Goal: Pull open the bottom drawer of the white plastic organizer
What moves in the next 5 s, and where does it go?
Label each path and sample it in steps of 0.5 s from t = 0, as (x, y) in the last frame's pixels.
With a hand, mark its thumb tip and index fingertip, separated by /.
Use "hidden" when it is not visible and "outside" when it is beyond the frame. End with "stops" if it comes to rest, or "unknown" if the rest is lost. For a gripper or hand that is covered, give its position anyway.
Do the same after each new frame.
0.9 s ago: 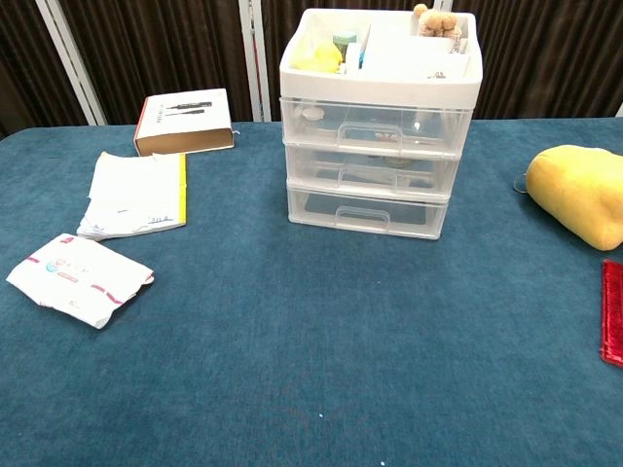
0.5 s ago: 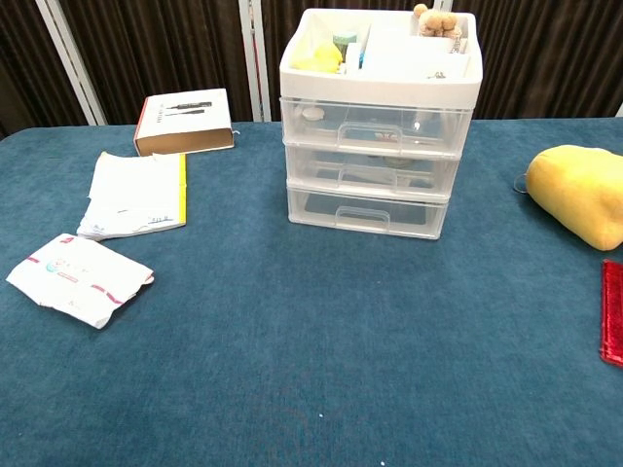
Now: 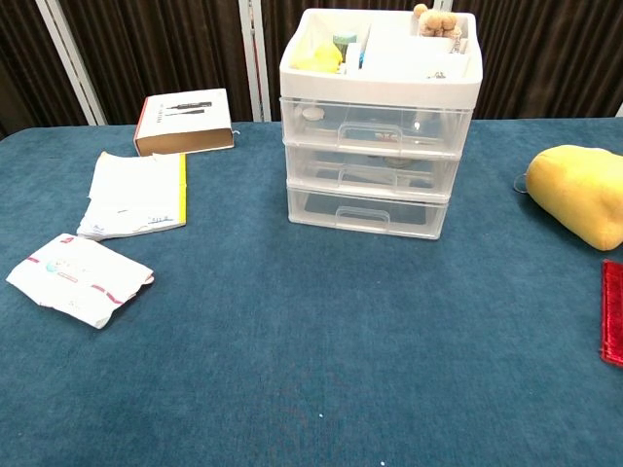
black five-fingered robot hand: outside (464, 213)/(510, 277) (380, 221)/(390, 258) (371, 228)/(367, 252) (363, 226)/(352, 239) (359, 223)/(349, 227) (359, 220)/(349, 220) (359, 216)/(349, 215) (356, 210)/(346, 212) (354, 210)/(341, 213) (348, 221)/(332, 224)

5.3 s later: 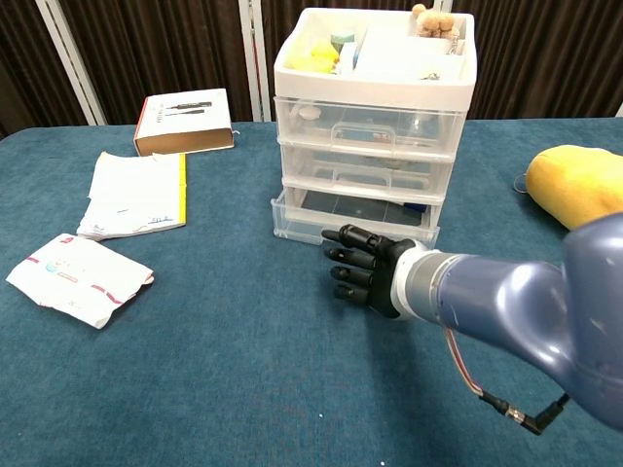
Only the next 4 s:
clear plastic drawer: (355, 218) (355, 218) (355, 218) (354, 223) (348, 235) (345, 248) (344, 255) stops
white marker with blue cap: (380, 196) (380, 196) (380, 196) (377, 198) (361, 226) (346, 258) (339, 275) stops
black five-fingered robot hand: (343, 231)/(323, 233) (331, 231)/(325, 243) (350, 214)/(347, 238) (371, 230)/(385, 246) (367, 258)/(394, 265) (375, 258)/(384, 282) (402, 241)/(401, 283) (489, 193)/(494, 232) (578, 152)/(583, 173)

